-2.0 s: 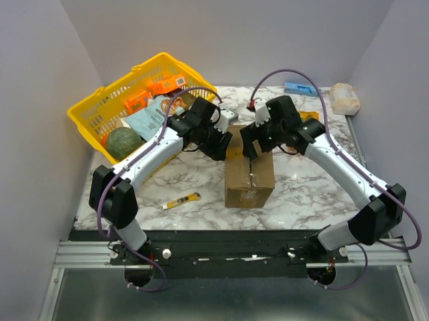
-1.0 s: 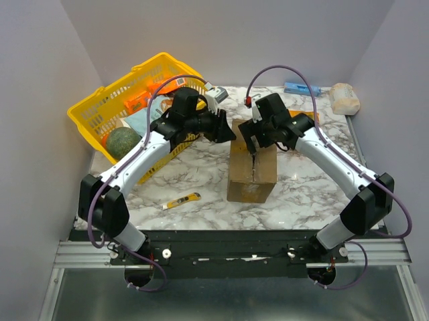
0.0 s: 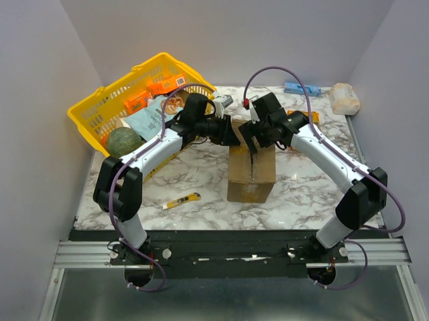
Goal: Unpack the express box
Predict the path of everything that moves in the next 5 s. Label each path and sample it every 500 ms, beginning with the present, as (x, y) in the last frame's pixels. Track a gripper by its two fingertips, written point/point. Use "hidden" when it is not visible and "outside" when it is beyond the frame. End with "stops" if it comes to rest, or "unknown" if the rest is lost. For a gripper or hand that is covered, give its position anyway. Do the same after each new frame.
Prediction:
brown cardboard box: (251, 162) (254, 162) (257, 162) (259, 161) (262, 160) (263, 159) (264, 159) (264, 159) (263, 162) (256, 165) (252, 161)
red and silver toothpaste box: hidden hidden hidden (261, 153) (261, 153) (261, 153) (262, 154) (263, 154) (265, 158) (265, 161) (263, 160)
robot's left gripper: (237, 142)/(240, 143) (237, 142)/(240, 143) (238, 142)/(240, 143) (240, 143)/(242, 144) (240, 143)/(242, 144) (240, 143)/(243, 144) (240, 128)/(245, 133) (227, 137)/(234, 142) (230, 138)/(238, 142) (238, 116)/(248, 123) (245, 139)/(254, 156)
robot's right gripper: (252, 148)/(272, 136) (251, 148)/(271, 136) (257, 144)/(275, 128) (266, 133)/(283, 115) (292, 128)/(312, 109) (300, 145)/(321, 132) (298, 115)/(320, 101) (279, 128)/(296, 119) (291, 146)/(291, 146) (282, 163)/(283, 163) (278, 151)/(278, 151)

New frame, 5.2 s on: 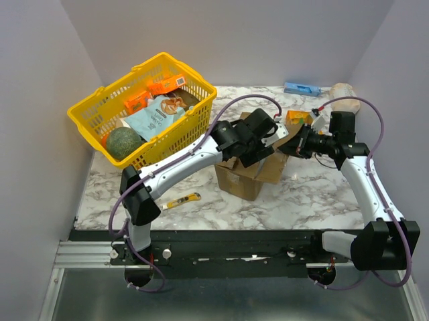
brown cardboard box: (251, 160) (252, 159) (253, 158) (248, 158) (249, 159) (251, 157) (253, 155) (254, 152) stops
pink oval case: hidden hidden (251, 153) (253, 160) (255, 162) (257, 161) hidden (257, 156) hidden (256, 158) (257, 157)
red and silver toothpaste box: (262, 159) (263, 158) (264, 156) (265, 165) (268, 169) (270, 167) hidden hidden (270, 161) stops
robot's left gripper: (240, 139)/(249, 157) (232, 133)/(237, 144) (229, 133)/(229, 133) (234, 137)/(234, 137) (238, 138)/(238, 138) (241, 136)/(241, 136) (242, 134)/(242, 134) (243, 132)/(243, 132) (242, 129)/(242, 129) (240, 132)/(240, 132) (241, 132)/(241, 132)
robot's right gripper: (278, 149)/(278, 149) (279, 151)/(279, 151) (283, 154)/(283, 154) (292, 117)/(305, 115) (255, 128)/(259, 122) (256, 160)/(257, 157) (249, 166)/(249, 164) (241, 191)/(245, 176) (238, 157)/(242, 146) (257, 146)/(260, 142) (269, 155)/(272, 153)

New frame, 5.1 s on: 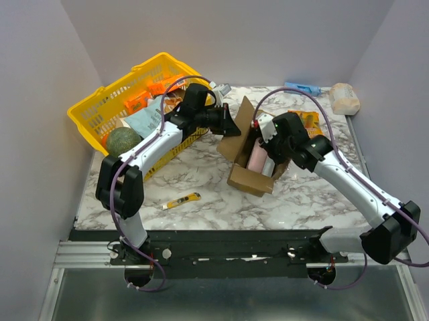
brown cardboard box: (255, 151) (258, 154) (261, 154) (267, 155) (267, 150) (265, 144) (263, 139) (261, 138) (257, 134) (256, 132) (258, 136)
pink oval case: (257, 157) (261, 159) (261, 160) (265, 161) (265, 156) (263, 149) (261, 142) (257, 141) (255, 137) (254, 135) (260, 137)
red and silver toothpaste box: (271, 160) (274, 161) (275, 162) (279, 163) (278, 157) (276, 152) hidden (272, 142) (268, 138) (267, 136) (271, 139)
slim black box: hidden hidden hidden (256, 157) (255, 152) (253, 145) (251, 140) (249, 140) (246, 137) (245, 135) (249, 138)
robot's left gripper: (241, 132)/(241, 132) (242, 136)/(242, 136) (244, 137)/(244, 137) (243, 143)/(243, 143) (242, 135)/(242, 135) (241, 133)/(241, 133) (237, 129)/(237, 129) stops
robot's right gripper: (271, 154)/(274, 152) (287, 146)/(290, 145) (286, 153)/(288, 153) (266, 138)/(270, 137) (257, 155)/(273, 151) (255, 149)/(271, 143) (257, 134)/(260, 133) (251, 134)/(263, 125) (245, 139)/(261, 130) (244, 137)/(253, 132) (252, 143)/(263, 136)

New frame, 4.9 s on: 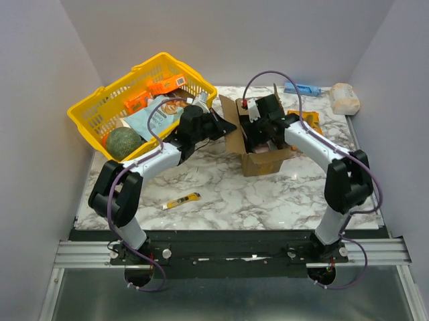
brown cardboard box: (258, 135) (260, 138) (261, 143) (258, 148) (258, 148) (258, 148) (258, 148) (257, 148) (258, 148) (258, 146) (256, 144)
pink oval case: (259, 138) (262, 130) (308, 112) (303, 174) (298, 118) (272, 105) (263, 107) (263, 107) (263, 107) (263, 107) hidden
red and silver toothpaste box: (271, 139) hidden (271, 146) (268, 150) (268, 150) (268, 150) (268, 150) (268, 151) (268, 150) (266, 141) (265, 123)
slim black box: (248, 137) (253, 140) (257, 146) (255, 150) (255, 150) (255, 150) (255, 150) (255, 151) (255, 150) (253, 148) (251, 146)
robot's left gripper: (236, 127)/(236, 127) (238, 129)/(238, 129) (240, 132)/(240, 132) (235, 138)/(237, 138) (233, 138)/(237, 138) (233, 138)/(236, 139) (232, 139)/(236, 139) (231, 141)/(234, 141) (231, 140)/(234, 141) (229, 139)/(232, 139) (229, 136)/(232, 136)
robot's right gripper: (250, 143)/(260, 136) (259, 134)/(271, 127) (302, 119)/(318, 115) (296, 176)/(309, 172) (302, 97)/(323, 90) (292, 114)/(303, 111) (252, 136)/(258, 133) (257, 150)/(270, 146) (258, 154)/(274, 148) (263, 143)/(266, 142) (265, 122)/(268, 120)

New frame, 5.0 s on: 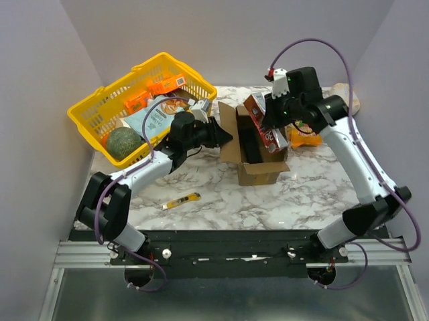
red and silver toothpaste box: (265, 123) (324, 126) (312, 177) stops
slim black box: (251, 146) (251, 144) (251, 144) (252, 145) (252, 146) (251, 146) (251, 143) (261, 128) (306, 126) (326, 158) (325, 169)
robot's left gripper: (229, 136)/(232, 136) (230, 135)/(233, 135) (230, 135)/(233, 135) (230, 136)/(233, 137) (229, 140)/(231, 140) (228, 141)/(229, 141) (229, 138)/(230, 138) (229, 132)/(231, 132) (230, 130)/(232, 131) (226, 136)/(230, 137) (225, 140)/(235, 144)
robot's right gripper: (265, 122)/(268, 120) (325, 124)/(329, 124) (306, 173)/(321, 169) (285, 100)/(302, 92) (250, 150)/(257, 148) (239, 153)/(258, 149) (242, 148)/(252, 144) (259, 134)/(269, 124) (317, 133)/(331, 132) (323, 165)/(336, 163) (320, 165)/(339, 161)

